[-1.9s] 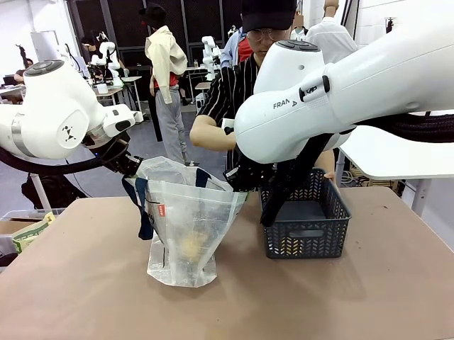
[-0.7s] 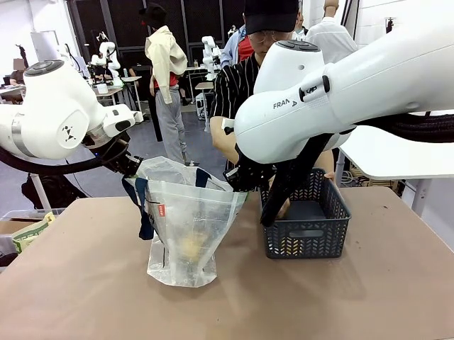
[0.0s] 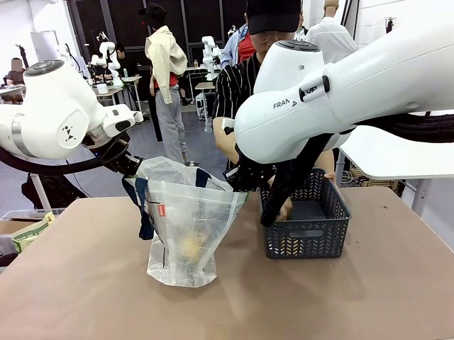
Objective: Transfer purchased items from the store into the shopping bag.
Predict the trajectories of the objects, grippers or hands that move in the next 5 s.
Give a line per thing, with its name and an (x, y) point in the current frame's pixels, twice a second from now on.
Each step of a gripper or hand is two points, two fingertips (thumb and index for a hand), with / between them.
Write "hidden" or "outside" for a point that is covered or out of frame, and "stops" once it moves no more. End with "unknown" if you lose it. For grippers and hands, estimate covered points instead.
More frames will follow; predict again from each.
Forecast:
translucent shopping bag: (185, 221) (185, 221) (185, 221) (185, 221) (185, 221) (185, 221) (185, 221) (182, 220) (180, 220) (178, 221) (175, 224)
dark gray plastic basket: (304, 216) (304, 216) (304, 216) (304, 216) (304, 216) (304, 216) (304, 216) (304, 216) (288, 198) (279, 183) (299, 174)
small white and yellow item: (286, 242) (287, 241) (292, 235) (269, 211) (203, 167) (189, 206) (189, 240) (189, 248) (189, 250) stops
hand on the left: (288, 224)/(282, 233) (301, 219)/(293, 226) (298, 226)/(292, 232) (275, 200)/(271, 205) (210, 155)/(207, 162) (192, 170)/(185, 180) (226, 150)/(222, 157) (251, 183)/(246, 190) (252, 179)/(247, 190) (245, 168)/(241, 179) (255, 163)/(257, 174)
hand on the right: (324, 176)/(338, 191) (324, 176)/(338, 191) (324, 176)/(338, 191) (324, 176)/(338, 191) (324, 176)/(338, 191) (324, 176)/(338, 191) (324, 176)/(338, 191) (324, 176)/(337, 191) (312, 165)/(323, 178) outside outside
robot's left gripper: (135, 180)/(134, 180) (135, 180)/(134, 180) (135, 180)/(134, 180) (135, 180)/(134, 180) (135, 180)/(134, 180) (135, 180)/(134, 180) (135, 180)/(134, 180) (146, 179)/(140, 179) (165, 176)/(150, 178) (169, 175)/(154, 181) (176, 172)/(163, 180)
robot's right gripper: (242, 199)/(241, 199) (242, 199)/(241, 199) (242, 199)/(241, 199) (242, 199)/(241, 199) (242, 199)/(241, 199) (242, 199)/(241, 199) (242, 199)/(241, 199) (232, 198)/(232, 198) (222, 195)/(222, 195) (219, 193)/(219, 193) (208, 195)/(208, 195)

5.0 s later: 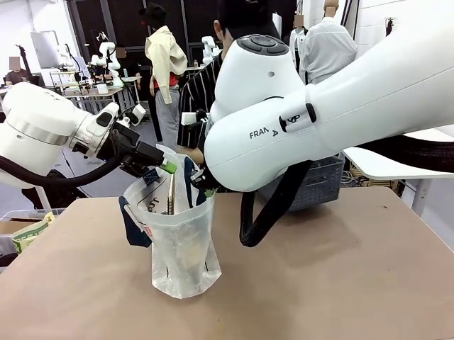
translucent shopping bag: (175, 224) (175, 227) (175, 232) (176, 234) (176, 236) (176, 236) (177, 235) (176, 235) stops
dark gray plastic basket: (299, 174) (323, 153) hidden hidden (396, 138) (403, 138) stops
small white and yellow item: (189, 254) (188, 255) (186, 257) (185, 258) (184, 259) (184, 259) (184, 259) (183, 260) stops
brown spiral notebook: (174, 222) (175, 224) (173, 227) (172, 228) (172, 230) (172, 230) (171, 230) (170, 231) stops
hand on the left: (255, 163)/(257, 174) outside outside outside (383, 127)/(399, 131) (388, 129)/(405, 134) (390, 137)/(403, 144) (391, 137)/(403, 145) stops
robot's left gripper: (176, 172)/(163, 180) (178, 170)/(166, 179) (183, 170)/(172, 179) (185, 171)/(173, 180) (187, 178)/(174, 185) (187, 182)/(175, 188) (186, 186)/(181, 188) (186, 187)/(184, 187) stops
robot's right gripper: (208, 195)/(208, 195) (198, 196)/(198, 196) (186, 196)/(185, 196) (175, 201)/(174, 201) (171, 201)/(171, 201) (173, 200)/(173, 200) (175, 199)/(174, 199) (176, 197)/(175, 197) (192, 178)/(174, 187) (289, 145)/(256, 153) (402, 161)/(365, 161)

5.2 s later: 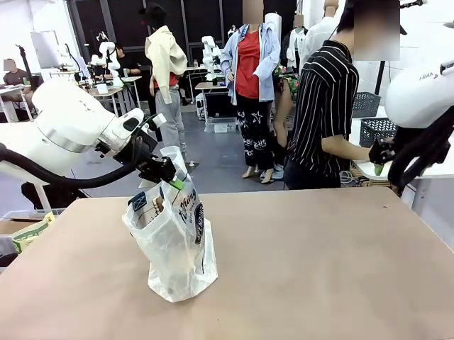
translucent shopping bag: (174, 234) (173, 232) (156, 228) (115, 221) (61, 225) (36, 240) (39, 247) (38, 245) stops
small white and yellow item: (181, 261) (181, 260) (166, 256) (129, 249) (76, 254) (50, 271) (55, 277) stops
brown spiral notebook: (167, 233) (165, 231) (148, 227) (108, 220) (55, 222) (26, 236) (25, 242) (23, 239) stops
hand on the right: outside outside outside outside (360, 129)/(367, 120) (361, 121)/(370, 114) (361, 113)/(372, 110) (362, 117)/(372, 115) (364, 121)/(372, 120) (360, 129)/(367, 127) (357, 137)/(363, 134)
robot's left gripper: (182, 188)/(181, 188) (181, 186)/(180, 186) (166, 181)/(165, 181) (122, 168)/(120, 168) (49, 163)/(47, 164) (24, 184)/(22, 184) (28, 173)/(13, 176) (56, 136)/(22, 134) (140, 141)/(111, 130) (162, 157)/(136, 149) (164, 157)/(138, 150)

